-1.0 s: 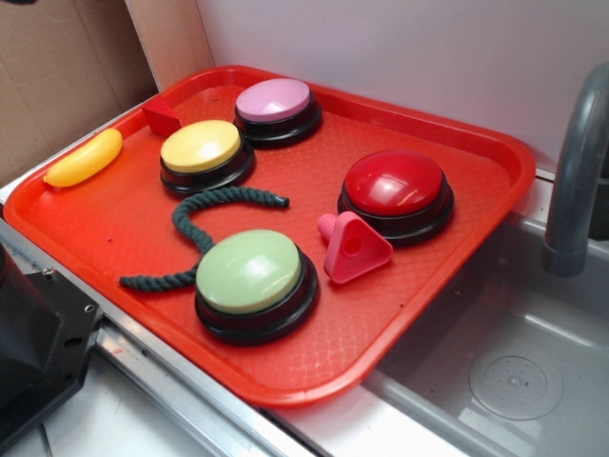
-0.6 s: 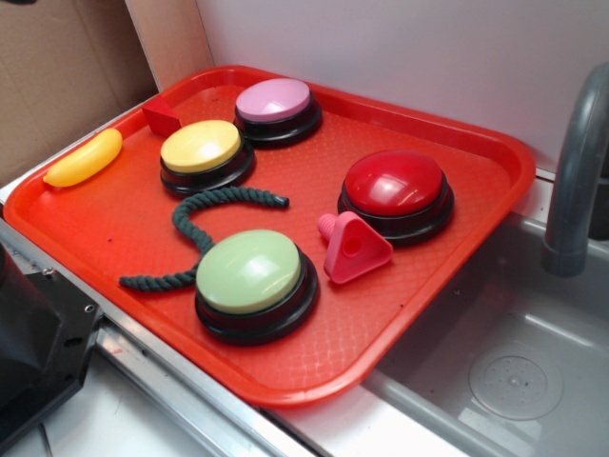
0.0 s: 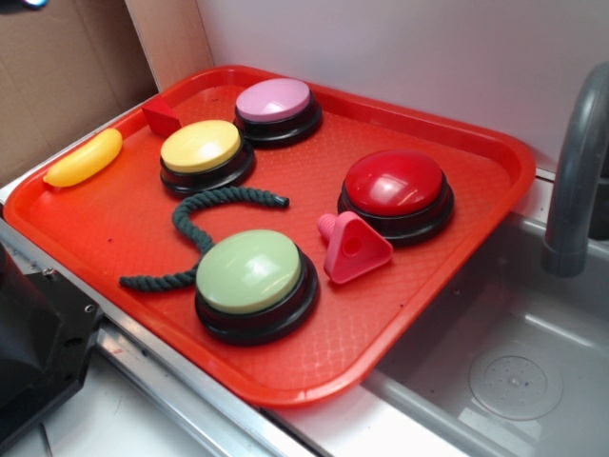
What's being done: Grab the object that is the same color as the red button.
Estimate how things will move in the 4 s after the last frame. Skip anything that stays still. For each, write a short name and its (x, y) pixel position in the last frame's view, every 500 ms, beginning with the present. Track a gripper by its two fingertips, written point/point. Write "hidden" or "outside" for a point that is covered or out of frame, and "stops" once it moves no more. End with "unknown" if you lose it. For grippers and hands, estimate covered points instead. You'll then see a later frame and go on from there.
red triangular block: (161, 116) (161, 116) (161, 116) (161, 116) (161, 116) (162, 115) (165, 98) (155, 75) (143, 61)
robot's right gripper: (44, 10)/outside (86, 43)/(159, 14) (119, 75)/(179, 43) (138, 99)/(190, 66) (146, 128)/(196, 99) (159, 136)/(196, 113) (164, 118)/(191, 104) (153, 66)/(185, 51) (153, 68)/(188, 60)

